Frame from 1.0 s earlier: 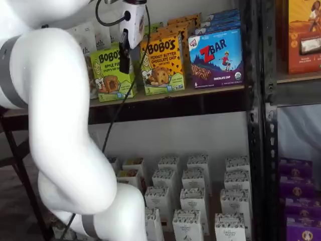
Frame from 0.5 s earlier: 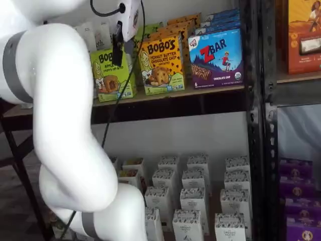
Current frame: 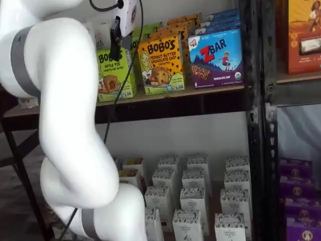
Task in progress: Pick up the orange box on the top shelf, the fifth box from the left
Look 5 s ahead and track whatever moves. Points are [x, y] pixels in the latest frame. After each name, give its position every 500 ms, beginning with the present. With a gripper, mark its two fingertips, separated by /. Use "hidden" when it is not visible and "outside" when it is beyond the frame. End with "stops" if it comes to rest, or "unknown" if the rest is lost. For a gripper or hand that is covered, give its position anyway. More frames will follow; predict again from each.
gripper: [116, 58]/[126, 48] [116, 52]/[126, 42] [125, 46]/[135, 35] [135, 47]/[144, 35] [139, 48]/[148, 35] [147, 53]/[155, 40] [151, 56]/[159, 44] [151, 56]/[157, 47] stops

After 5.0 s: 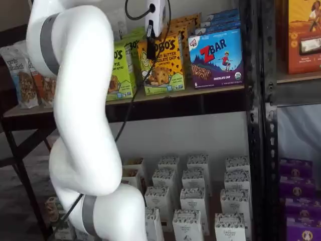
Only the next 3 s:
orange Bobo's peanut butter chocolate chip box: [162, 65] [162, 65] [161, 64] [156, 65] [150, 65] [142, 64] [137, 66]
gripper: [152, 57]/[157, 48] [152, 57]/[156, 49] [152, 57]/[156, 50] [149, 56]/[152, 50] [142, 54]/[146, 49] [133, 51]/[137, 47] [128, 52]/[132, 48]

